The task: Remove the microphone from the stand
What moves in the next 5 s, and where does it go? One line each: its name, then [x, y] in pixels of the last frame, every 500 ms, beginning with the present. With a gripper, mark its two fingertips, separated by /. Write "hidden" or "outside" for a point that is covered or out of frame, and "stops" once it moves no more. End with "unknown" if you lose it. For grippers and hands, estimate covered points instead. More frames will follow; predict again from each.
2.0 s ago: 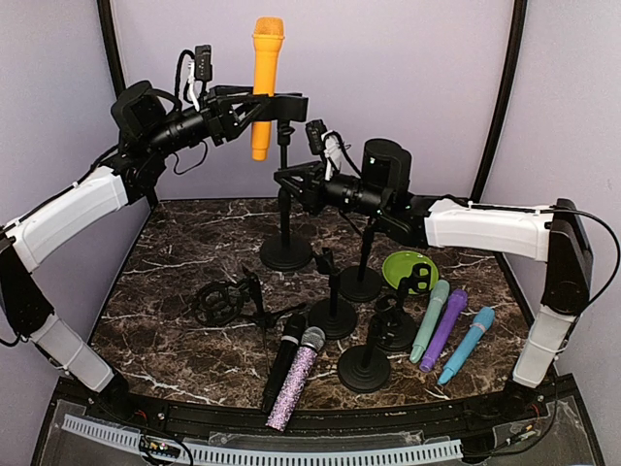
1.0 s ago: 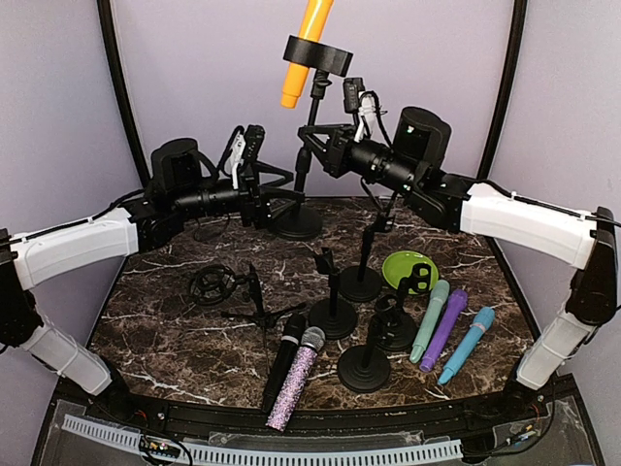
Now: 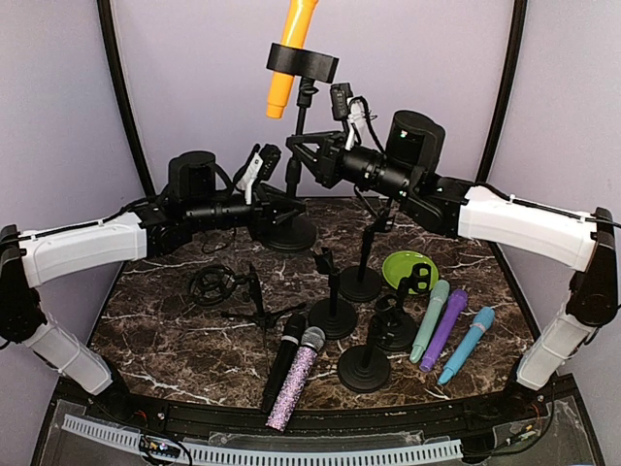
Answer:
orange microphone: [292, 46] [265, 48] [246, 47] [248, 51] [251, 53] [253, 47] [246, 44] [237, 61] [237, 67] [246, 67] [257, 66]
black microphone stand with large clamp: [295, 157] [277, 163] [265, 160] [266, 164] [268, 166] [273, 171] [272, 171] [263, 172] [261, 174] [267, 178] [274, 183]
robot's left gripper: [300, 203]/[303, 208] [286, 207]/[289, 212] [277, 207]/[281, 211] [278, 210]/[281, 215] [279, 213]/[282, 217] [288, 221]/[289, 227] [293, 229]/[292, 235] [278, 206]/[281, 211] [276, 207]/[279, 212] [278, 209]/[281, 214] [283, 218]/[285, 224]
robot's right gripper: [288, 142]/[291, 140] [296, 145]/[316, 136] [265, 187]/[283, 177] [260, 178]/[273, 173] [256, 178]/[264, 175] [264, 187]/[267, 182] [287, 196]/[288, 187] [301, 174]/[312, 168] [260, 189]/[278, 182] [251, 178]/[265, 173] [258, 184]/[266, 179]

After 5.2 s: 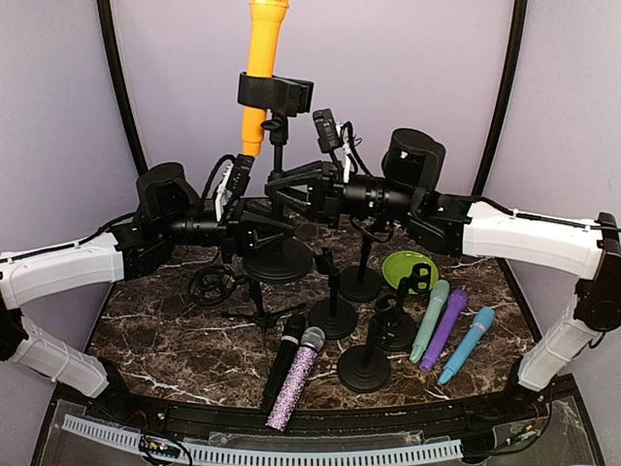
orange microphone: [262, 66] [272, 79] [268, 88] [260, 86] [304, 101] [331, 118] [343, 127] [351, 132] [350, 132] [338, 124] [313, 142]
black microphone stand with large clamp: [278, 184] [277, 196] [270, 199] [266, 193] [287, 211] [298, 227] [302, 232] [304, 230] [302, 221] [294, 195] [286, 197]
robot's left gripper: [292, 224]/[291, 230] [296, 235]/[294, 241] [283, 217]/[284, 224] [281, 213]/[282, 219] [299, 239]/[298, 245] [307, 256]/[305, 263] [310, 260]/[308, 267] [310, 254]/[308, 261] [306, 253]/[305, 260] [295, 208]/[297, 215] [289, 213]/[292, 218]
robot's right gripper: [268, 188]/[270, 183] [282, 201]/[280, 193] [303, 175]/[306, 167] [290, 181]/[304, 168] [342, 157]/[343, 135] [361, 119]/[356, 94] [348, 142]/[331, 119] [368, 144]/[351, 120] [331, 135]/[325, 122] [320, 103]/[325, 96] [293, 131]/[304, 127]

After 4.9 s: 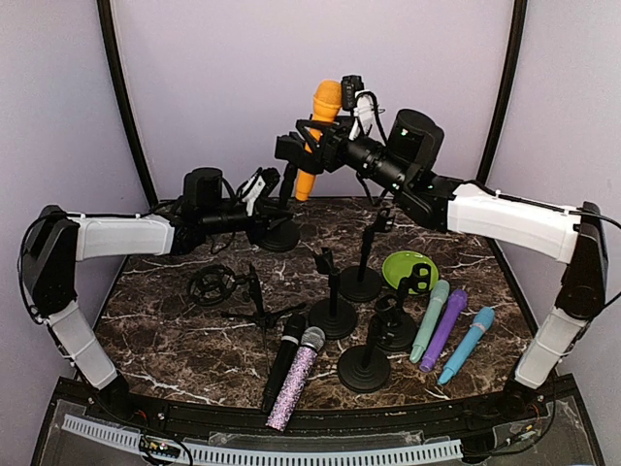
orange microphone: [316, 137] [303, 159] [299, 174] [296, 179] [291, 193] [290, 201] [289, 204] stops
black microphone stand with large clamp: [287, 192] [281, 211] [281, 231] [279, 238] [279, 248] [280, 257] stops
robot's left gripper: [290, 210]/[293, 215] [287, 223]/[292, 231] [276, 223]/[289, 242] [254, 210]/[269, 232] [250, 199]/[263, 224] [261, 204]/[269, 230] [264, 203]/[269, 228] [264, 205]/[265, 231] [267, 212]/[267, 236] [268, 218]/[267, 233] [263, 207]/[266, 235]
robot's right gripper: [296, 126]/[308, 121] [285, 148]/[297, 144] [282, 166]/[293, 163] [279, 169]/[289, 165] [270, 190]/[278, 184] [272, 199]/[277, 192] [271, 204]/[274, 197] stops

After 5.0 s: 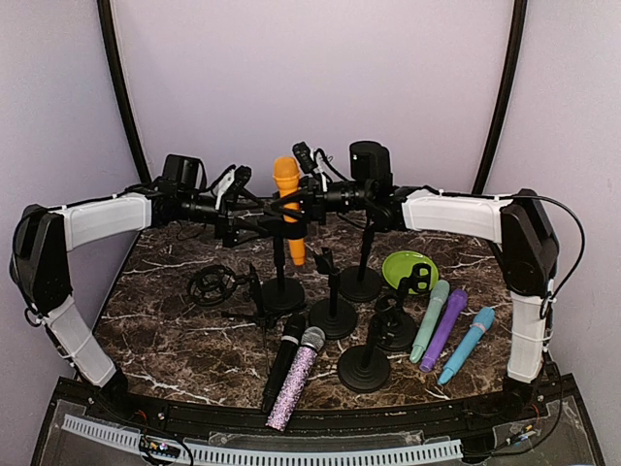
orange microphone: [291, 208] [289, 212] [288, 212] [288, 212] [287, 211] [285, 207] [285, 206] [286, 206] [294, 204] [329, 182] [406, 183]
robot's left gripper: [263, 205]/[265, 234] [263, 200]/[267, 233] [231, 184]/[247, 217] [218, 180]/[242, 202] [218, 181]/[242, 203] [248, 207]/[260, 234] [260, 216]/[274, 243] [260, 219]/[273, 238] [266, 226]/[271, 234] [265, 225]/[271, 234] [258, 204]/[276, 227]
robot's right gripper: [272, 209]/[274, 201] [276, 224]/[287, 206] [292, 183]/[318, 167] [264, 172]/[305, 163] [265, 176]/[287, 169] [265, 174]/[282, 165] [262, 177]/[278, 167] [264, 176]/[280, 166] [267, 181]/[283, 172] [316, 146]/[335, 139] [401, 141]/[422, 140]

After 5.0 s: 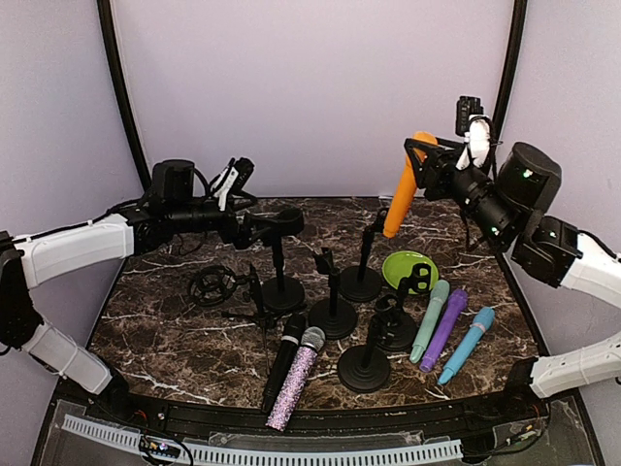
orange microphone: [408, 183] [475, 222] [452, 258] [436, 269] [431, 274] [430, 284] [434, 273] stops
robot's left gripper: [256, 200]/[275, 225] [199, 163]/[230, 179] [189, 177]/[221, 192] [189, 178]/[221, 193] [190, 180]/[222, 195] [190, 180]/[222, 195] [190, 181]/[222, 196] [190, 181]/[221, 196] [171, 186]/[206, 192] [146, 259]/[182, 258] [129, 253]/[163, 249]
robot's right gripper: [408, 142]/[428, 141] [480, 180]/[498, 185] [463, 218]/[474, 228] [455, 231]/[465, 242] [447, 236]/[456, 247] [443, 256]/[455, 271] [438, 257]/[452, 273] [440, 255]/[459, 275] [453, 243]/[476, 261] [470, 229]/[499, 237] [491, 242]/[524, 251]

